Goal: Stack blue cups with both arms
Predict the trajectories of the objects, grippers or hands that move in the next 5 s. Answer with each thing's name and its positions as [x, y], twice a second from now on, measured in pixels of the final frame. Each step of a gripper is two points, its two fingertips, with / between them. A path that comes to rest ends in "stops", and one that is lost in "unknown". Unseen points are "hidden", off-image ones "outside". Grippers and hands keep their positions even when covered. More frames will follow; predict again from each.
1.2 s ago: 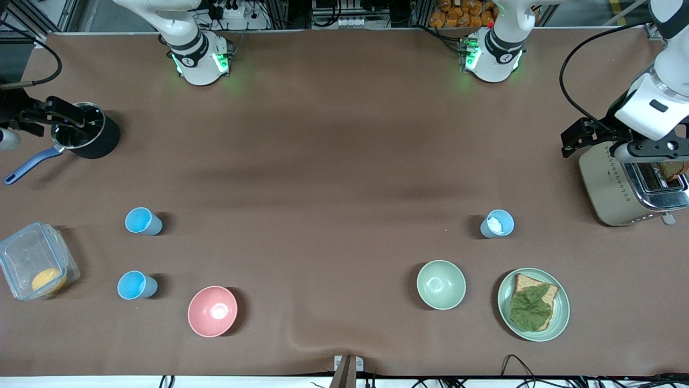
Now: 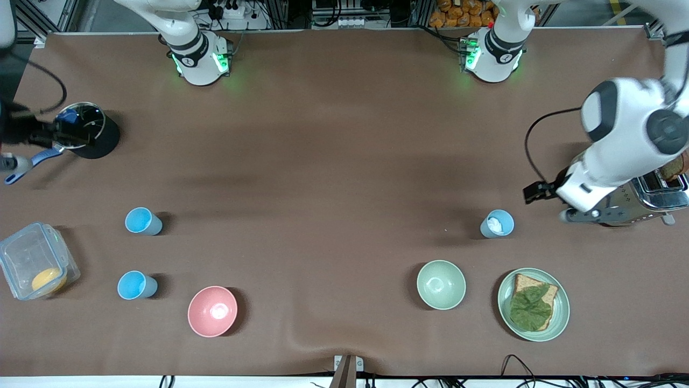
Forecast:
pale blue cup with white contents: [496, 224] [496, 224] [495, 221] [433, 206] [366, 184] [325, 170] stops
bright blue cup: [143, 222] [143, 222] [143, 222] [143, 222] [139, 222] [135, 217] [167, 205] [255, 184] [299, 169] [319, 161] [321, 161]
robot's left gripper: [527, 202]/[561, 201] [504, 217]/[532, 216] [504, 218]/[515, 218] [464, 215]/[465, 215] [361, 170]/[362, 170] [331, 165]/[332, 165] [322, 171]/[341, 166] [346, 166]/[379, 154] [451, 207]/[484, 191] [526, 195]/[564, 184] [540, 178]/[582, 172]
robot's right gripper: [54, 144]/[93, 142] [69, 198]/[103, 199] [92, 219]/[121, 221] [109, 222]/[137, 223] [127, 224]/[134, 224] [121, 218]/[122, 218] [145, 206]/[146, 206] [245, 183]/[246, 184] [311, 156]/[312, 156] stops

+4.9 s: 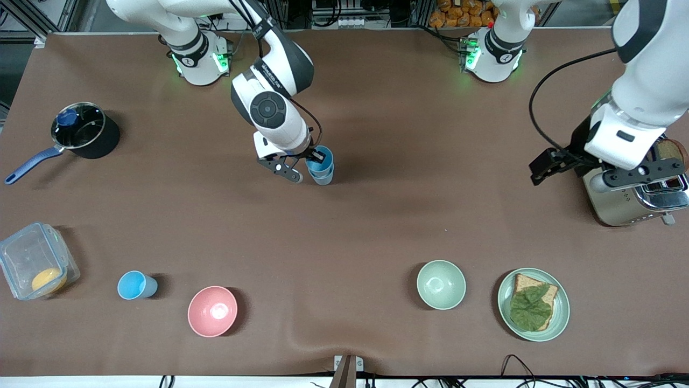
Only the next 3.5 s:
robot's left gripper: [536, 181]/[576, 174] [551, 177]/[595, 174] [557, 177]/[601, 173] [558, 175]/[602, 171] [558, 175]/[602, 171] [560, 173]/[604, 169] [566, 172]/[611, 168] [565, 164]/[610, 159]
robot's right gripper: [310, 156]/[311, 157] [315, 152]/[316, 153] [296, 157]/[310, 166] [207, 177]/[236, 187] [136, 169]/[170, 173] [90, 139]/[131, 137] [51, 138]/[93, 136] [52, 138]/[95, 137]

